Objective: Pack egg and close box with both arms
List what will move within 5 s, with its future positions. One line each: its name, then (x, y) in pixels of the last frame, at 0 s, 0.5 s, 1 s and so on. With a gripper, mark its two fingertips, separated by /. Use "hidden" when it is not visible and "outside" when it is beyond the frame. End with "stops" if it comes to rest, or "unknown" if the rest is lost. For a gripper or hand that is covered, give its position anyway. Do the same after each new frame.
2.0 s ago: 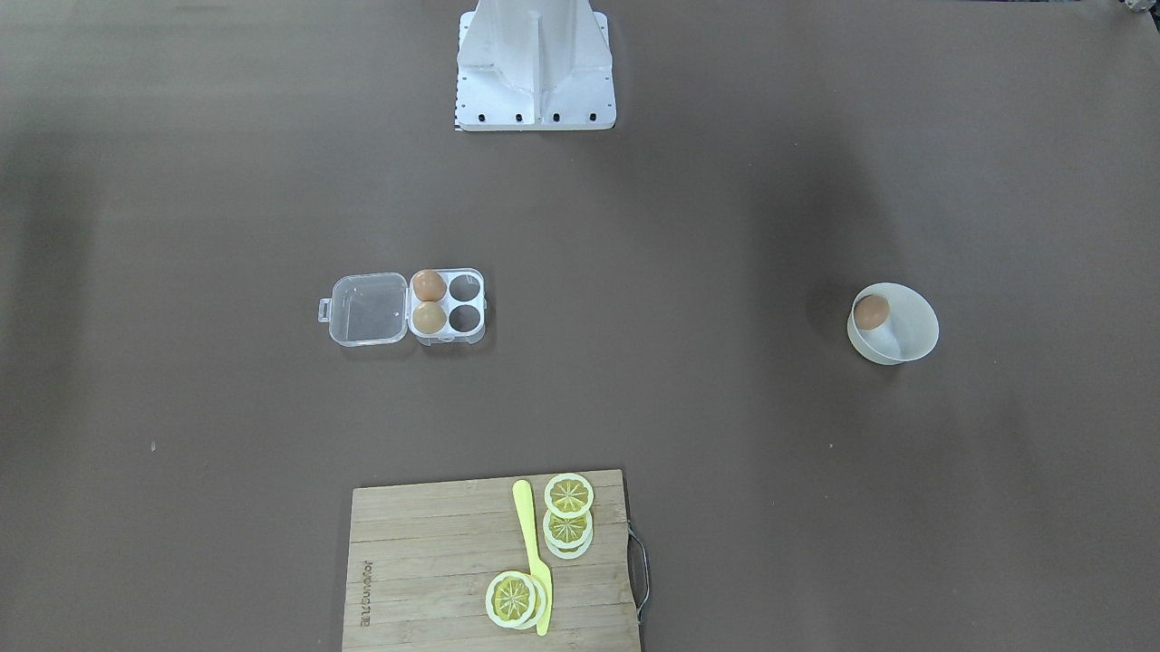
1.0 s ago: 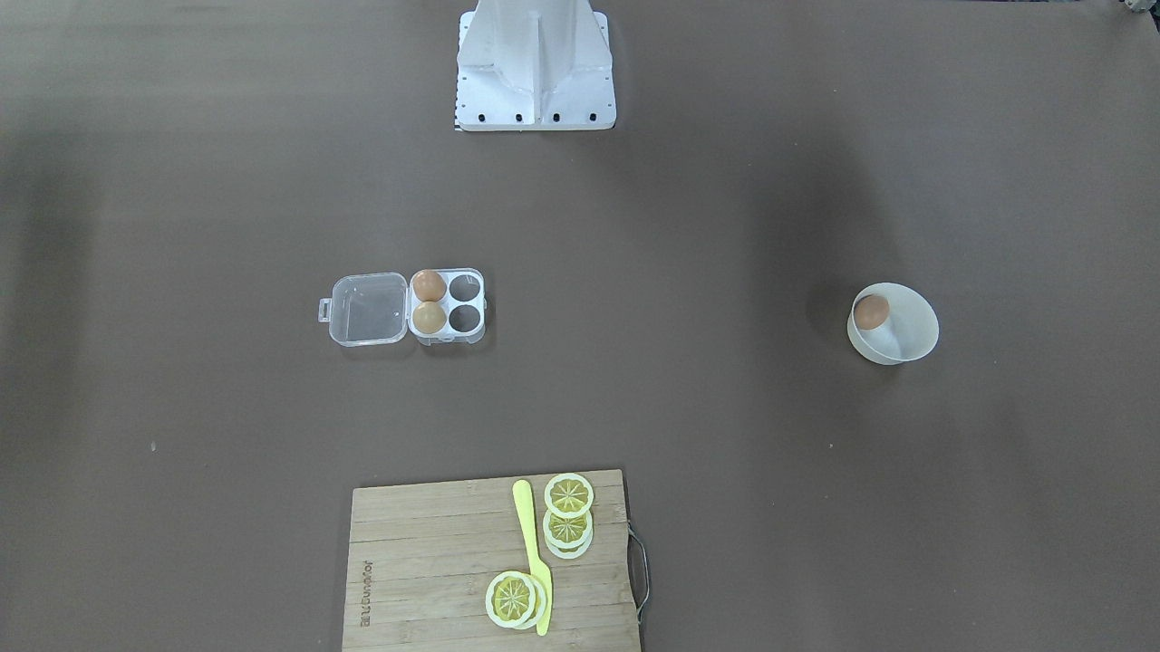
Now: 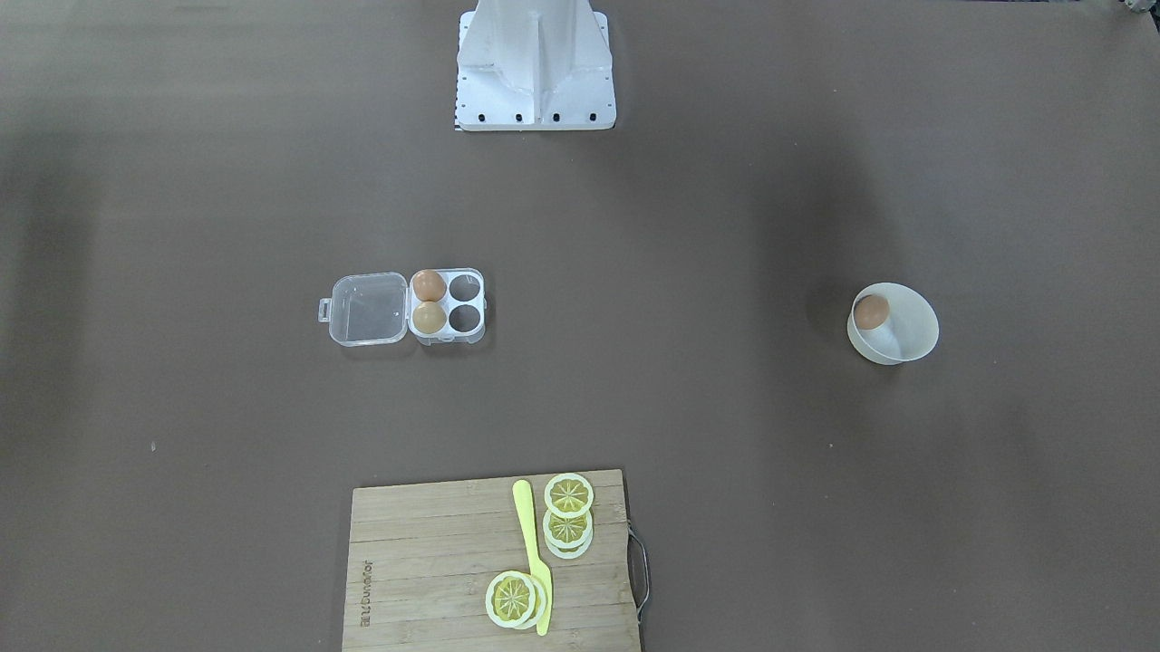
robot's left gripper: outside outside outside outside (1147, 285)/(1086, 290) (1011, 307)/(958, 310) (938, 321)/(885, 320) (925, 321)/(878, 320) (917, 323)/(870, 321) (907, 322)/(861, 320) (901, 320)/(855, 318)

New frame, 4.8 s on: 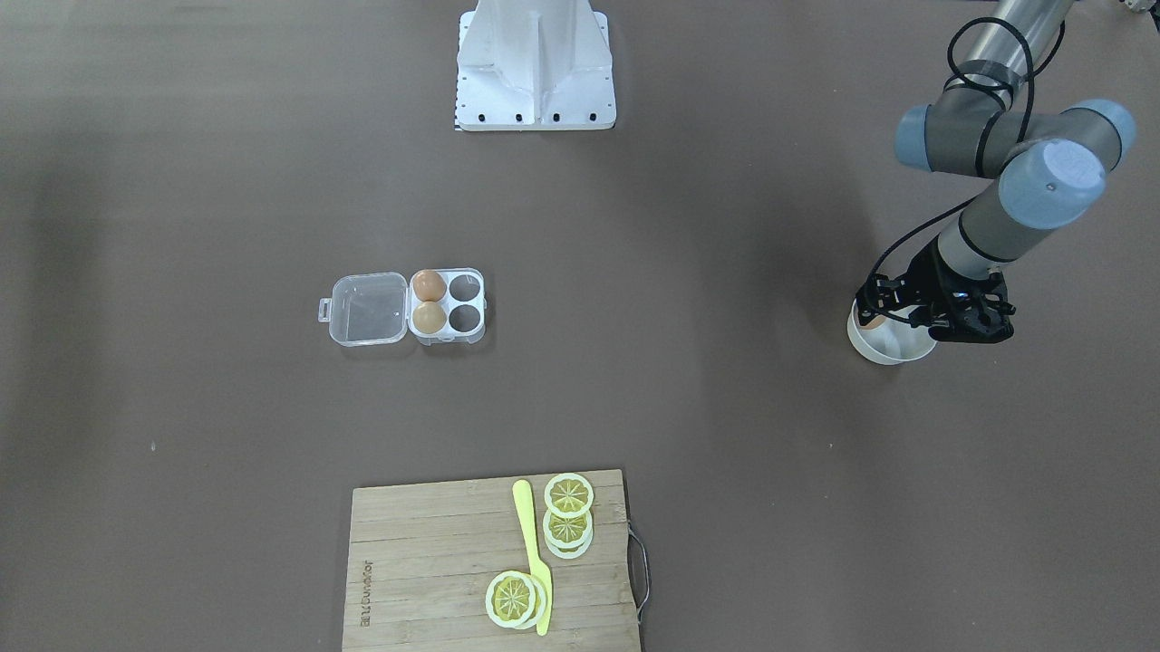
brown egg: (872, 312) (872, 312) (871, 312) (871, 312) (870, 312) (872, 312) (874, 312) (875, 310) (881, 308) (899, 310) (917, 311)
robot's left gripper: (903, 321)/(857, 319) (899, 318)/(853, 316) (897, 316)/(851, 314) (895, 315)/(849, 312) (888, 314)/(844, 311) (883, 313)/(844, 310) (884, 311)/(847, 309) (885, 311)/(848, 308) (885, 310)/(848, 308) (894, 312)/(856, 310) (927, 318)/(889, 317)

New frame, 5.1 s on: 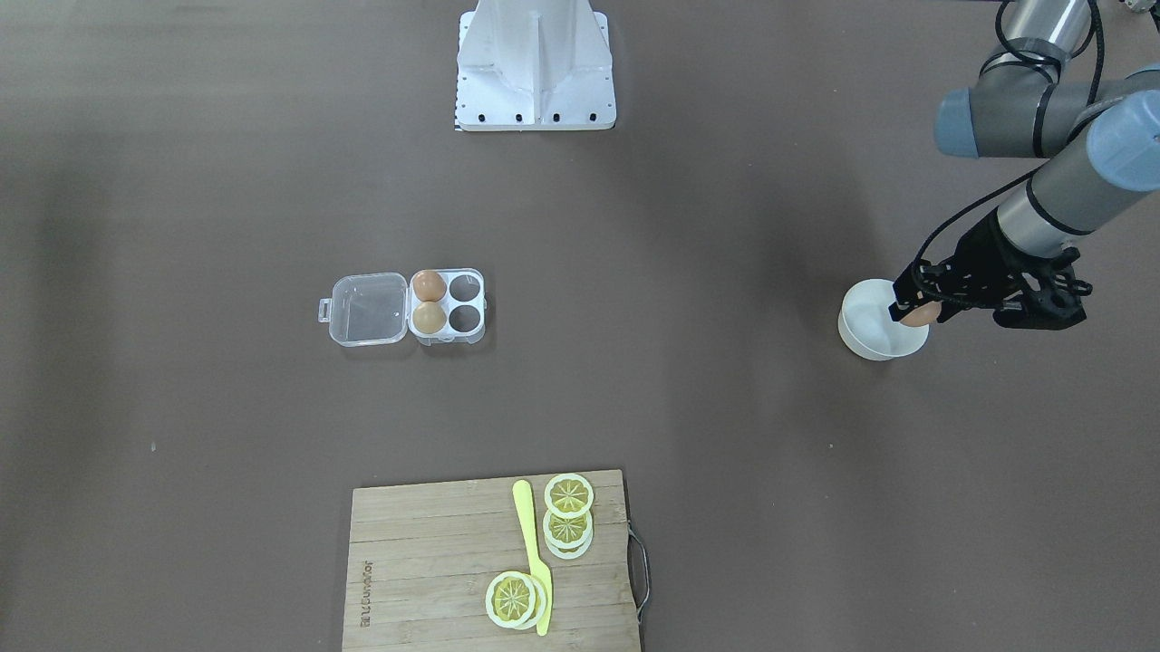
brown egg: (919, 312) (804, 308) (689, 304) (581, 294) (522, 283) (467, 271) (455, 274) (456, 278) (459, 281) stops
robot's left gripper: (928, 318)/(889, 316) (859, 329)/(821, 331) (713, 312)/(677, 314) (593, 303)/(556, 304) (518, 291)/(485, 289) (477, 280)/(444, 277) (465, 286)/(432, 284) (468, 288)/(434, 286) (472, 288)/(433, 285) stops

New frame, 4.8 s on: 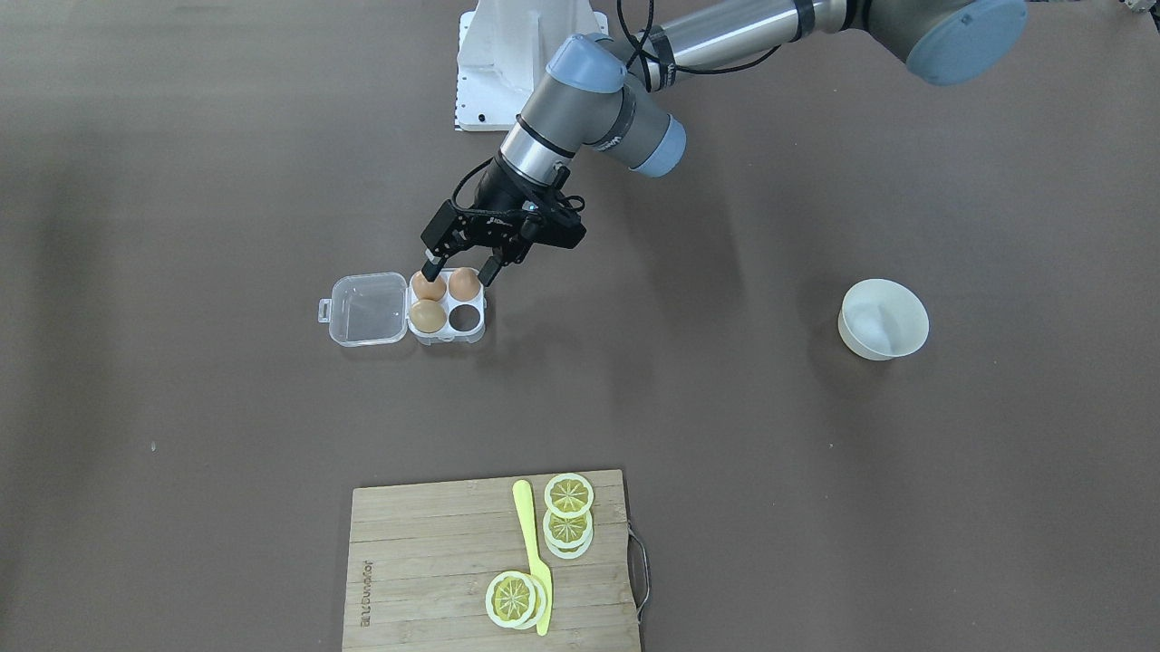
robot's left gripper: (479, 285)/(429, 281) (485, 293)/(434, 290) (487, 298)/(442, 297) (467, 308)/(465, 308) (470, 313)/(470, 313) (486, 324)/(486, 324) (493, 328)/(493, 328) stops
robot's right gripper: outside outside outside (4, 255)/outside (78, 248)/(11, 259) (149, 219)/(80, 221) (210, 257)/(164, 263) (273, 269)/(234, 281) (325, 257)/(286, 270) (343, 265)/(311, 279) (340, 276)/(310, 289)

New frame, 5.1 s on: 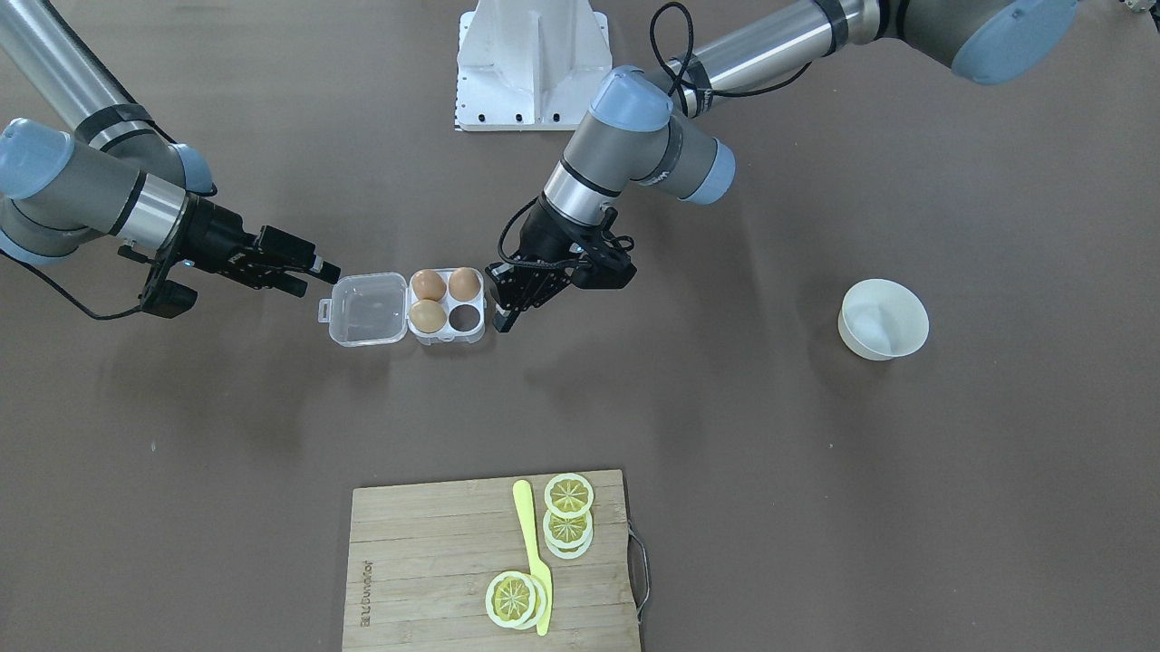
robot's right gripper: (338, 278)/(308, 291) (333, 293)/(302, 303) (338, 305)/(307, 316) (340, 308)/(309, 320) (343, 313)/(312, 323) (347, 315)/(319, 324) (348, 314)/(325, 322) stops

